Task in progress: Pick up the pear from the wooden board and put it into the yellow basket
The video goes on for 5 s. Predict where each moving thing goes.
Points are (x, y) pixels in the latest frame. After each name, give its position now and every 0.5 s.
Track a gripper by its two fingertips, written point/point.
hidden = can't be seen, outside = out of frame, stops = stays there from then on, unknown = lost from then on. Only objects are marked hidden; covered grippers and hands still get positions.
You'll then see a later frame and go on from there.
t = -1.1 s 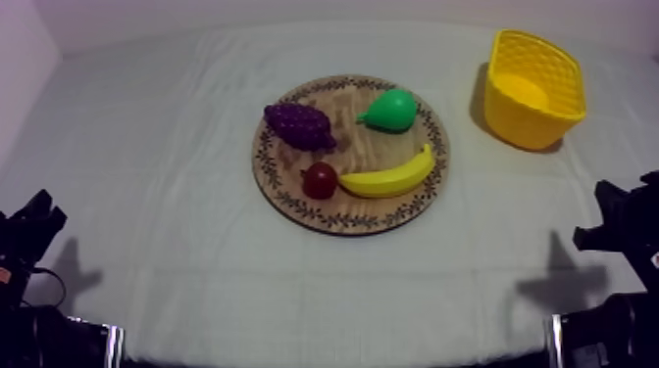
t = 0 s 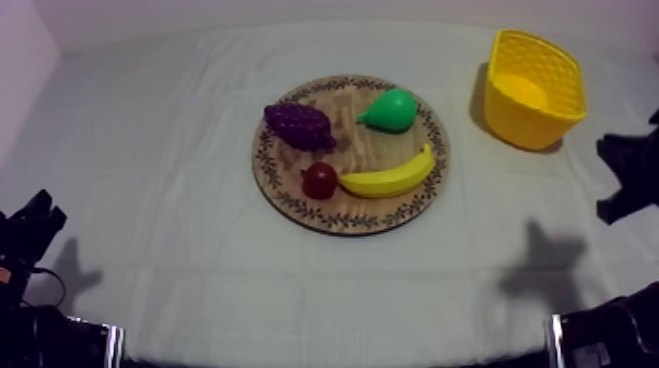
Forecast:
green toy pear: (389, 110) (389, 110) (389, 110) (389, 110) (389, 110) (389, 110) (389, 111) (390, 113) (422, 85) (464, 77) (507, 75)
robot's right gripper: (595, 131)/(602, 127) (542, 22)/(547, 15) (453, 26)/(457, 18) (414, 66)/(429, 27) (406, 84)/(426, 27) (386, 117)/(404, 67) (373, 137)/(390, 89) (371, 137)/(385, 102) (397, 119)/(413, 84) (508, 36)/(530, 4) (530, 65)/(554, 40)

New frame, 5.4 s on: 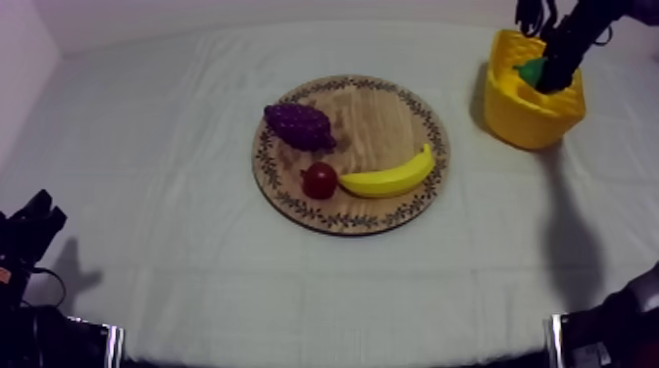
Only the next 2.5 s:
green toy pear: (541, 73) (538, 78) (536, 83) stops
robot's right gripper: (514, 88)/(538, 67) (505, 99)/(536, 74) (552, 78)/(554, 78) (582, 128)/(583, 128) (583, 192)/(583, 192) (591, 180)/(591, 180)

